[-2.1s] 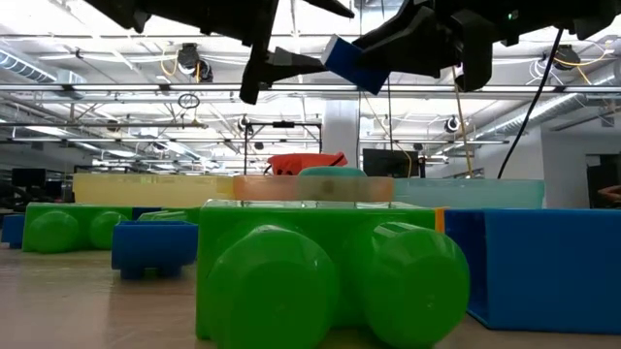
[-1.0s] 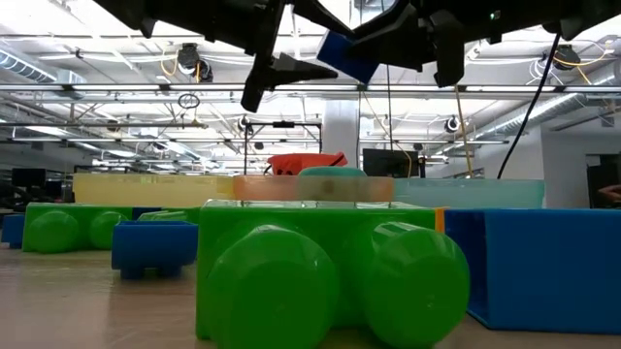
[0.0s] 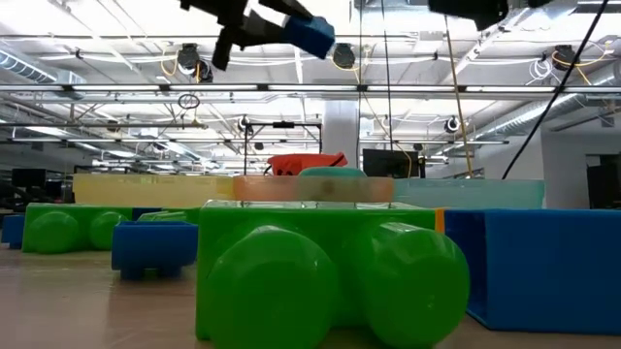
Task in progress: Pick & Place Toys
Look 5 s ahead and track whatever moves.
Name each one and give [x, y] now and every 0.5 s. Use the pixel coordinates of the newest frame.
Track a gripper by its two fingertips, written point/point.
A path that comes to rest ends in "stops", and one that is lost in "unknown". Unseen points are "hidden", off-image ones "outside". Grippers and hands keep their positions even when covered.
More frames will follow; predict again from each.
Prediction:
blue toy block: [310, 36] [264, 53] [227, 66] hidden hidden hidden hidden hidden hidden hidden hidden
small green toy block: hidden hidden hidden hidden hidden hidden hidden hidden hidden [490, 164] [411, 91]
robot's left gripper: [301, 37]/[309, 20] [298, 31]/[307, 17] [200, 81]/[212, 75] [186, 155]/[199, 151] [191, 163]/[225, 149] [246, 88]/[267, 52] [261, 84]/[279, 43] [261, 84]/[279, 43] [260, 85]/[279, 44] [262, 81]/[281, 38] [333, 69]/outside
robot's right gripper: outside/[431, 7] outside outside outside outside outside outside [578, 207]/[519, 206] [546, 245]/[509, 237] [515, 190]/[500, 188] [401, 78]/[398, 72]

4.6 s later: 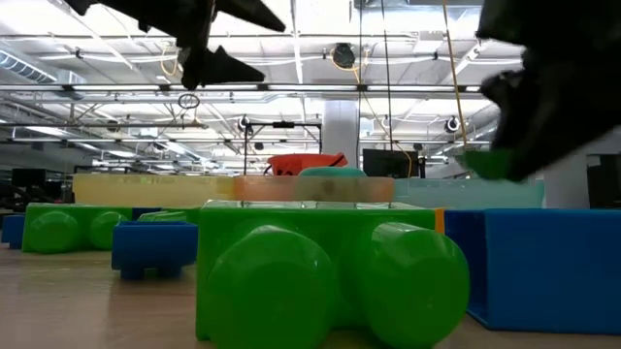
small green toy block: [490, 164] [391, 73] [363, 56] [303, 82] [232, 114] [193, 144] hidden hidden hidden hidden hidden
robot's left gripper: [267, 78]/[286, 31] [349, 72]/[367, 2] [370, 88]/[386, 46] [355, 58]/[360, 45] [237, 100]/[245, 96] [185, 174]/[194, 173] [180, 178]/[195, 178] [179, 185]/[204, 183] [237, 79]/[246, 58] [193, 79]/[187, 49] [189, 74]/[182, 42]
robot's right gripper: [495, 161]/[482, 160] [388, 72]/[386, 66] [371, 68]/[371, 61] [387, 36]/[389, 34] [464, 30]/[459, 38] [463, 37]/[458, 44] [466, 36]/[459, 45] [461, 39]/[454, 52] stops

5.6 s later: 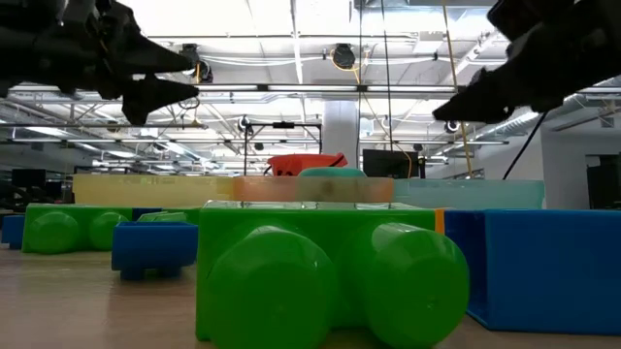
red toy block: hidden hidden hidden hidden hidden hidden [502, 158] [450, 111] [441, 88] [434, 74] [426, 61]
robot's left gripper: [199, 89]/[194, 63] [205, 111]/[202, 87] [205, 112]/[203, 87] [205, 112]/[203, 87] [205, 112]/[203, 87] [204, 113]/[203, 87] [206, 103]/[205, 74] [250, 50]/[249, 15] [367, 57]/[381, 20] [402, 87]/[437, 41] [401, 87]/[436, 36]
robot's right gripper: [448, 99]/[435, 112] [413, 181]/[397, 183] [469, 199]/[433, 204] [482, 176]/[455, 172] [481, 237]/[456, 228] [483, 225]/[467, 221] [503, 160]/[486, 158] [452, 115]/[446, 108] [445, 95]/[443, 84] [444, 93]/[442, 82] [432, 66]/[433, 56]

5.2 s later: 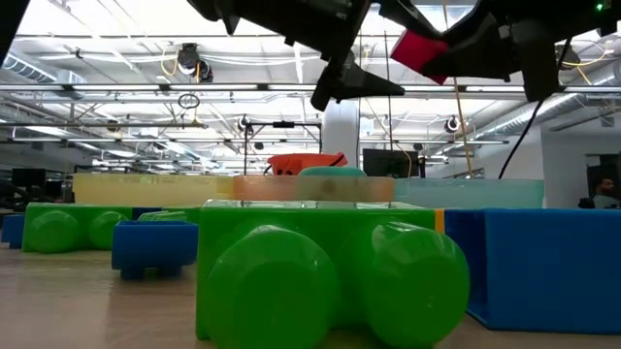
red toy block: [423, 55] [421, 57] [411, 59] [336, 29] [263, 43] [232, 82] [223, 92] [210, 150] hidden hidden hidden
robot's left gripper: [402, 90]/[435, 37] [415, 73]/[427, 51] [410, 79]/[422, 59] [329, 13]/outside [248, 67]/[258, 55] [202, 9]/outside [225, 72]/[219, 52] [207, 153]/[219, 140] [200, 161]/[225, 137] stops
robot's right gripper: [426, 65]/[428, 54] [424, 69]/[426, 58] outside/[462, 3] outside outside/[508, 2] outside/[507, 4] outside/[507, 4] outside/[506, 4] [504, 13]/[493, 32] outside/[482, 14] outside

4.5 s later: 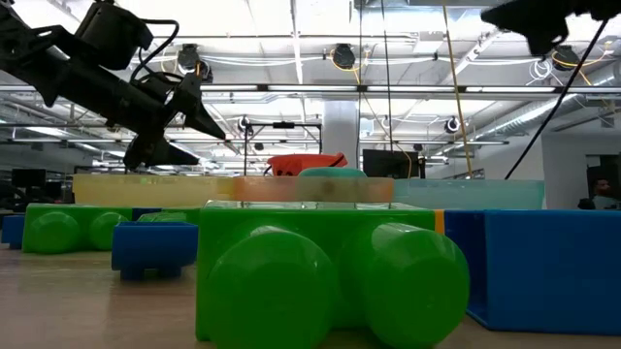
orange toy block: hidden hidden hidden hidden hidden [516, 98] [424, 73] [362, 72] [342, 60] [336, 59] [299, 76]
robot's left gripper: [199, 162]/[225, 136] [200, 162]/[226, 136] [204, 163]/[228, 135] [204, 162]/[228, 134] [204, 162]/[228, 134] [204, 162]/[228, 134] [214, 146]/[234, 110] [247, 125]/[262, 82] [337, 74]/[351, 23] [350, 74]/[358, 47] [314, 77]/[321, 63]
robot's right gripper: outside/[482, 14] outside [581, 76]/[475, 115] outside/[499, 230] [598, 236]/[502, 225] [547, 8]/[471, 47] [411, 62]/[405, 48] [366, 92]/[366, 77] [345, 78]/[348, 59] [343, 73]/[348, 56] [388, 62]/[396, 56]

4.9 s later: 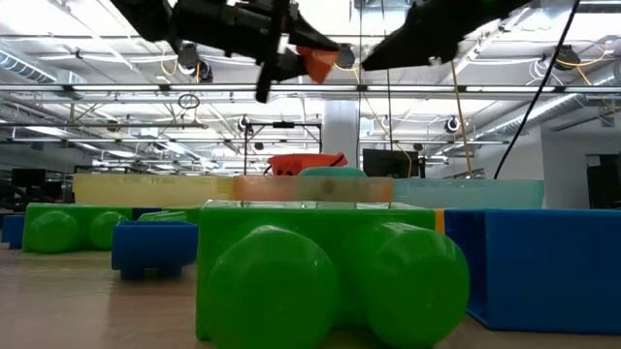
orange toy block: [315, 60] [235, 140] [208, 166] hidden hidden hidden hidden hidden hidden hidden hidden
yellow toy block: [409, 242] [409, 242] [409, 242] [409, 242] [409, 242] [409, 242] [409, 242] [411, 209] [382, 119] [349, 50] [338, 47]
robot's left gripper: [331, 68]/[337, 52] [250, 147]/[259, 136] [220, 179]/[232, 167] [219, 168]/[242, 138] [230, 143]/[247, 113] [231, 142]/[248, 112] [231, 142]/[248, 111] [231, 142]/[248, 111] [242, 123]/[254, 86] [287, 72]/[290, 21] [345, 68]/[353, 10]
robot's right gripper: [370, 64]/[380, 54] [424, 76]/[428, 72] [424, 91]/[428, 86] [419, 69]/[416, 79] [404, 33]/[384, 67] [410, 126]/[390, 144] [416, 213]/[403, 212] [415, 220]/[407, 218] [387, 64]/[382, 68] [349, 59]/[349, 54] [346, 61]/[347, 55]

